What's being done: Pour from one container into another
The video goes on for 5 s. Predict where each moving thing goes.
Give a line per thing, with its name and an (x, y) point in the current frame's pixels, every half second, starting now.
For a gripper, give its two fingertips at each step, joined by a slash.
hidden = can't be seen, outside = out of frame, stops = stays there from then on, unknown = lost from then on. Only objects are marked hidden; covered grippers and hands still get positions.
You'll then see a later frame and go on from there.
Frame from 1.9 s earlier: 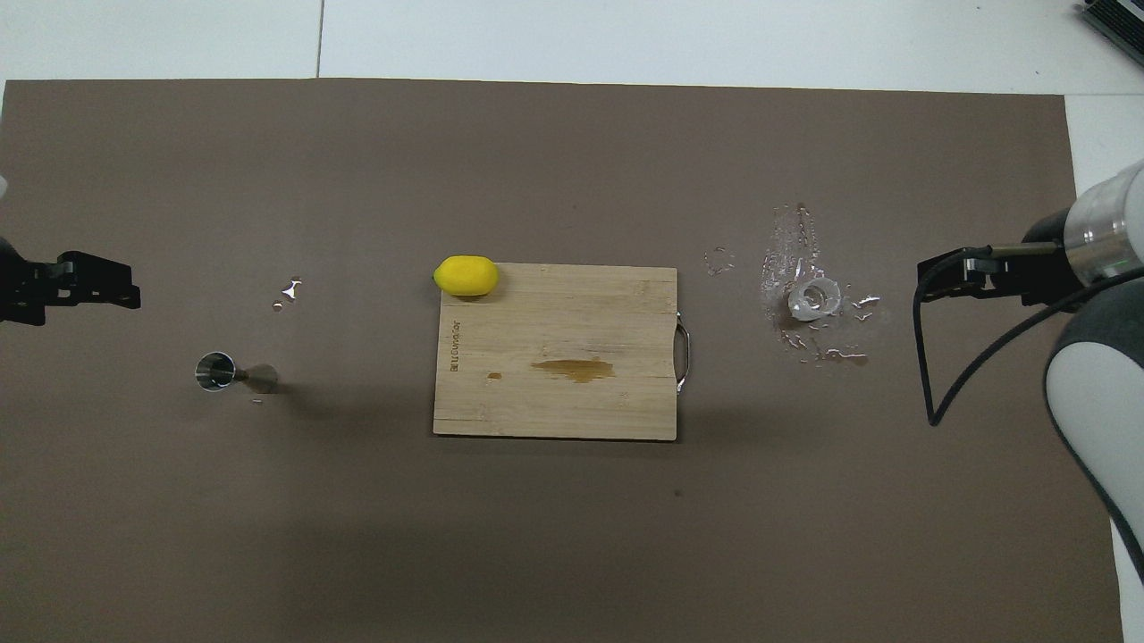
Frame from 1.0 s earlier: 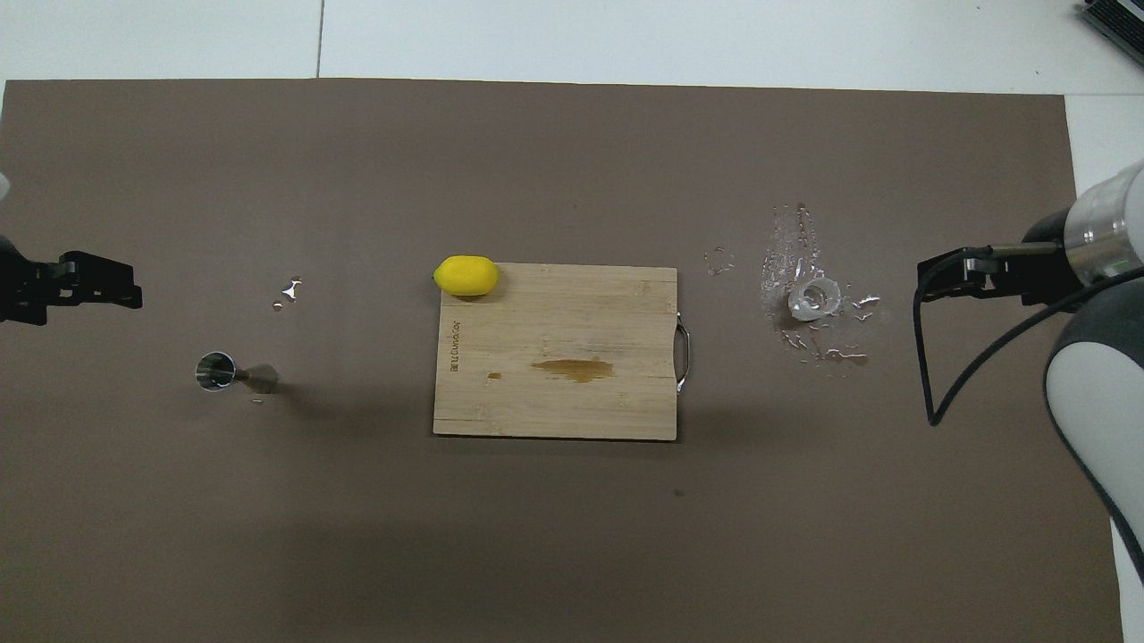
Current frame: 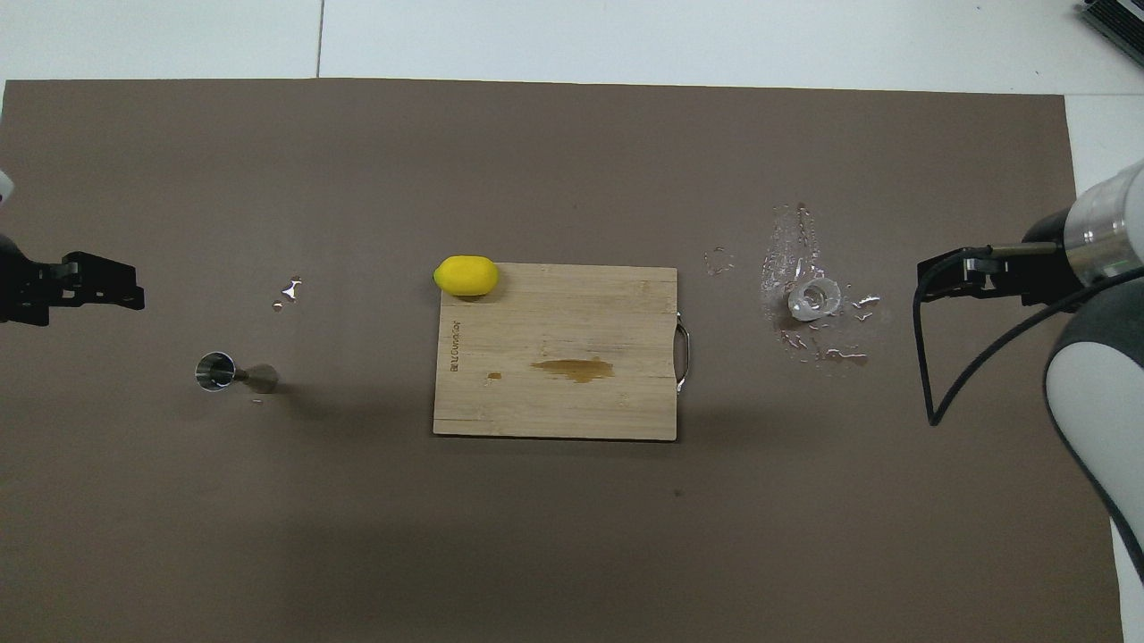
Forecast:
robot's left gripper: (133, 297)/(42, 313) (131, 297)/(40, 313) (194, 301)/(103, 307) (215, 338)/(126, 339) (144, 343)/(84, 329) (126, 350)/(100, 314) (126, 380)/(125, 326) (164, 408)/(164, 342) (201, 428)/(197, 359) (206, 410)/(193, 341) (229, 408)/(215, 342)

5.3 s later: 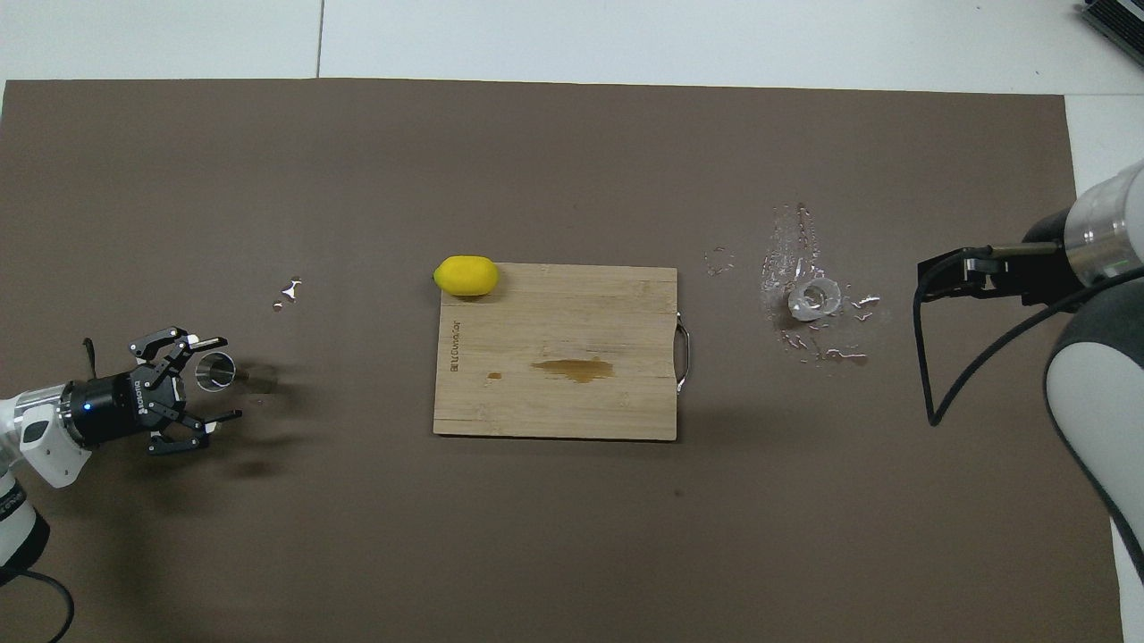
metal jigger: (222, 372) (222, 372) (222, 372) (222, 373) (239, 369) (270, 361) (369, 352) (501, 345) (574, 352) (596, 354) (604, 354)
robot's left gripper: (236, 408)/(222, 342) (239, 410)/(226, 343) (237, 411)/(224, 344) (239, 400)/(230, 352) (238, 391)/(231, 355) (282, 377)/(281, 340) (382, 370)/(382, 330) (523, 360)/(517, 322) (610, 365)/(597, 328) (635, 364)/(619, 329) (630, 361)/(614, 327)
robot's right gripper: (1028, 291)/(931, 289) (1028, 291)/(931, 289) (1028, 291)/(931, 289) (1028, 291)/(931, 289) (1028, 291)/(931, 289) (1028, 291)/(931, 289) (1028, 291)/(931, 289) (1028, 291)/(931, 289) (1028, 291)/(931, 288) (1015, 283)/(927, 263) (970, 308)/(910, 249)

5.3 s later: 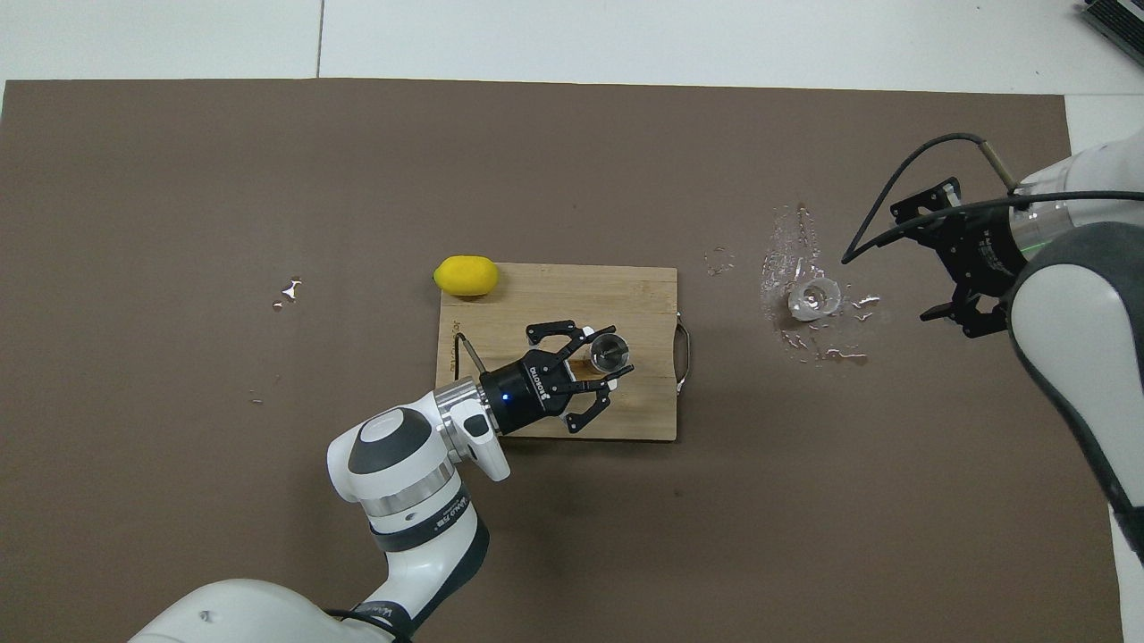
small clear cup: (813, 298) (813, 298) (813, 298) (813, 298) (813, 297) (812, 295) (810, 290) (807, 286) (807, 285) (807, 282) (758, 279)
robot's left gripper: (631, 361)/(615, 327) (626, 377)/(596, 314) (587, 378)/(558, 316) (517, 385)/(492, 320) (411, 407)/(397, 339) (278, 443)/(285, 374) (120, 441)/(146, 368) (79, 415)/(112, 339) (66, 411)/(87, 328) (32, 433)/(19, 347) (44, 411)/outside
robot's right gripper: (930, 309)/(888, 242) (888, 291)/(872, 226) (871, 283)/(870, 222) (850, 310)/(846, 254) (822, 317)/(821, 269) (812, 310)/(814, 266) (808, 310)/(812, 268) (799, 304)/(808, 260) (791, 306)/(804, 266) (789, 296)/(798, 267) (738, 297)/(744, 262)

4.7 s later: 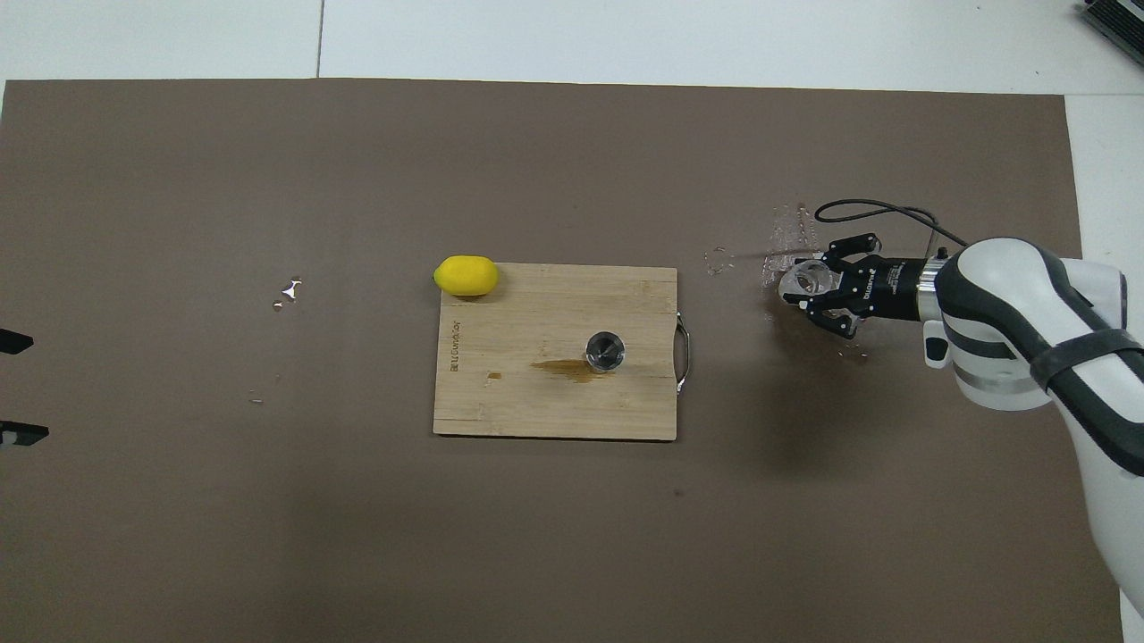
small clear cup: (806, 280) (736, 288) (677, 315) (661, 322) (644, 330) hidden hidden hidden hidden hidden hidden
robot's left gripper: (28, 430)/outside (37, 401)/outside (46, 374)/outside (32, 340)/outside (101, 315)/(7, 311) (87, 309)/outside stops
robot's right gripper: (779, 294)/(788, 263) (711, 306)/(714, 271) (659, 343)/(658, 307) (660, 342)/(656, 305) (645, 351)/(636, 313) (650, 355)/(635, 319) (647, 354)/(628, 319) stops

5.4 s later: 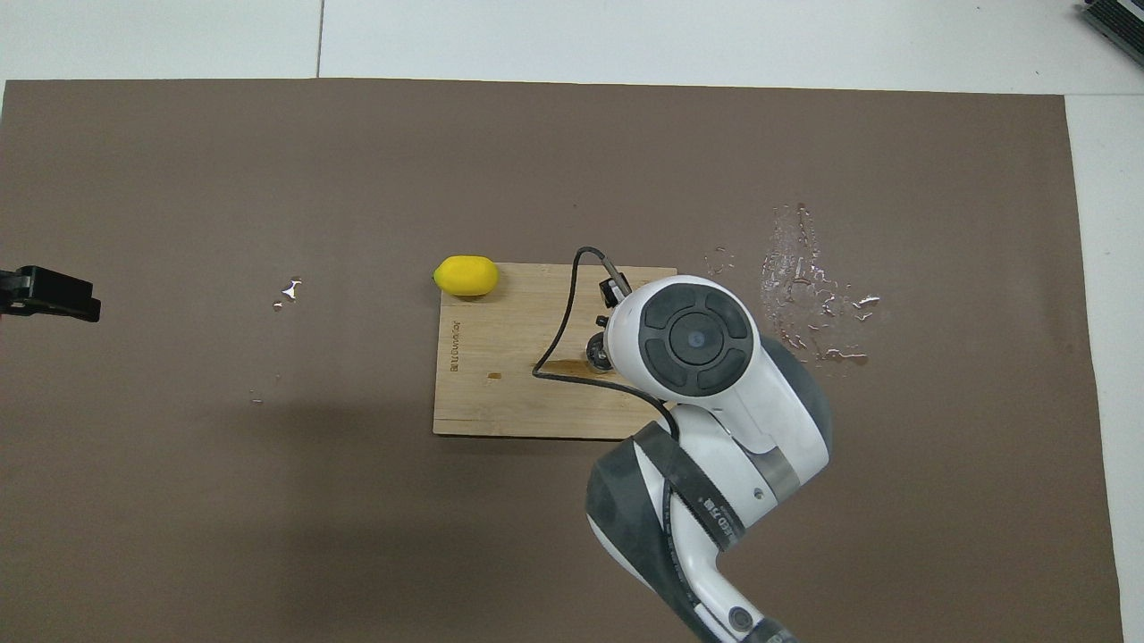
small clear cup: hidden hidden (721, 301) (788, 300) (822, 305) (825, 313) stops
robot's right gripper: (642, 353)/(624, 319) (654, 347)/(642, 310) (719, 323)/(715, 287) (783, 319)/(779, 285) (813, 324)/(809, 291) (834, 337)/(829, 275) (869, 349)/(844, 285) (892, 355)/(821, 330) (979, 292)/(889, 279) (1028, 299)/(927, 292) (1018, 315)/(919, 307)

